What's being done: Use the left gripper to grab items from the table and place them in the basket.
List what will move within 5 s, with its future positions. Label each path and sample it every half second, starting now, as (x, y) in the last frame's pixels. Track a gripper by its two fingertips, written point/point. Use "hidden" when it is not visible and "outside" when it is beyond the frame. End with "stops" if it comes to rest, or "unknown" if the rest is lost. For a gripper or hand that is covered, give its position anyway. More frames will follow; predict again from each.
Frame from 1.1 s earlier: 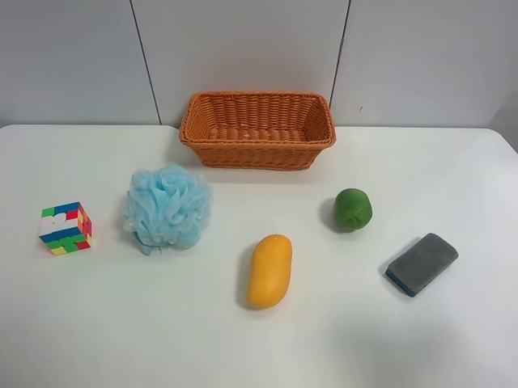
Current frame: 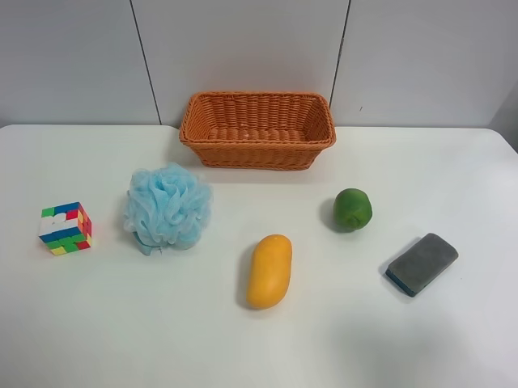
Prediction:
blue bath loofah: (168, 208) (168, 208) (168, 208) (168, 208) (168, 208) (168, 208) (169, 209) (171, 214) (171, 215) (166, 206) (155, 133)
left gripper: outside outside outside (0, 125)/(51, 129) (56, 153)/(130, 157) (103, 176)/(168, 180) (124, 193)/(185, 197) (138, 208)/(195, 211) (150, 213)/(197, 215) (161, 206)/(189, 206) (154, 134)/(179, 134)

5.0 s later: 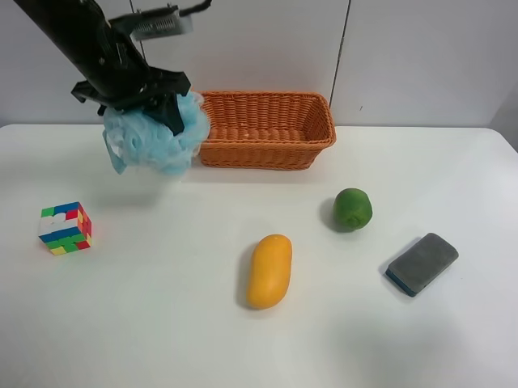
blue bath loofah: (155, 133) (191, 109) (227, 85) (239, 103) (253, 116) (247, 116) (240, 116) stops
left gripper: (154, 134)/(179, 134) (189, 113)/(210, 112) (224, 91)/(242, 90) (230, 109)/(254, 107) (228, 116)/(267, 113) (206, 92)/(254, 91) (142, 50)/(201, 54) (85, 55)/(151, 59) outside outside outside

